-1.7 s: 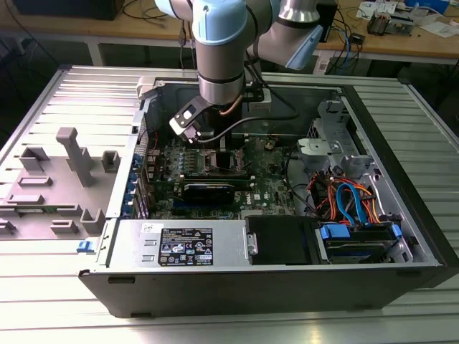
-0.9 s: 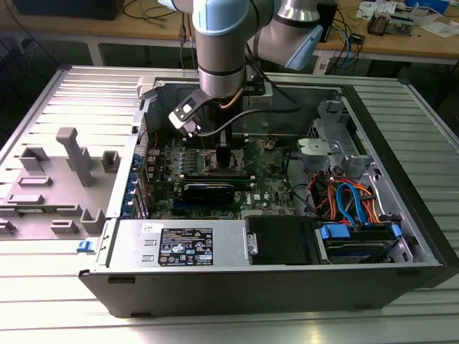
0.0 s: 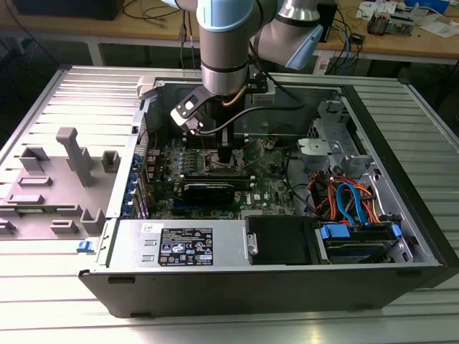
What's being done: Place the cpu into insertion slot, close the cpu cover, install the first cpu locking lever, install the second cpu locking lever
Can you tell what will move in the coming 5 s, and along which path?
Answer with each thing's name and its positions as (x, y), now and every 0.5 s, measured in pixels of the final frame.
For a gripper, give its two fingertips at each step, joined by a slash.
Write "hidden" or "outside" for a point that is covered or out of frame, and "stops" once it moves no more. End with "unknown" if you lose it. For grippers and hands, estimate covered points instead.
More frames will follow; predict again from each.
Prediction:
gripper: (223, 163)/(223, 148) (223, 159)/(223, 154) (223, 156)/(223, 156) (223, 156)/(223, 156) (224, 156)/(224, 156) (224, 156)/(224, 156) (223, 153)/(223, 153) (222, 147)/(222, 147) (222, 143)/(222, 143) stops

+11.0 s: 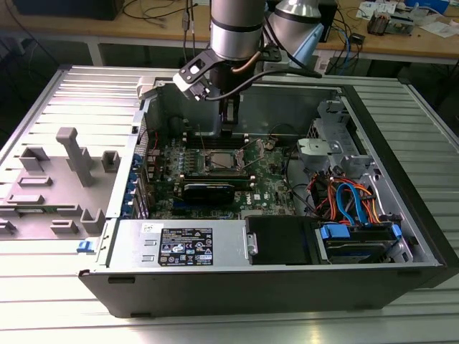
gripper: (224, 136)/(224, 136) (226, 136)/(226, 136) (227, 133)/(227, 133) (227, 132)/(227, 132) (227, 132)/(227, 132) (227, 132)/(227, 132) (230, 132)/(230, 132) (233, 132)/(233, 132) stops

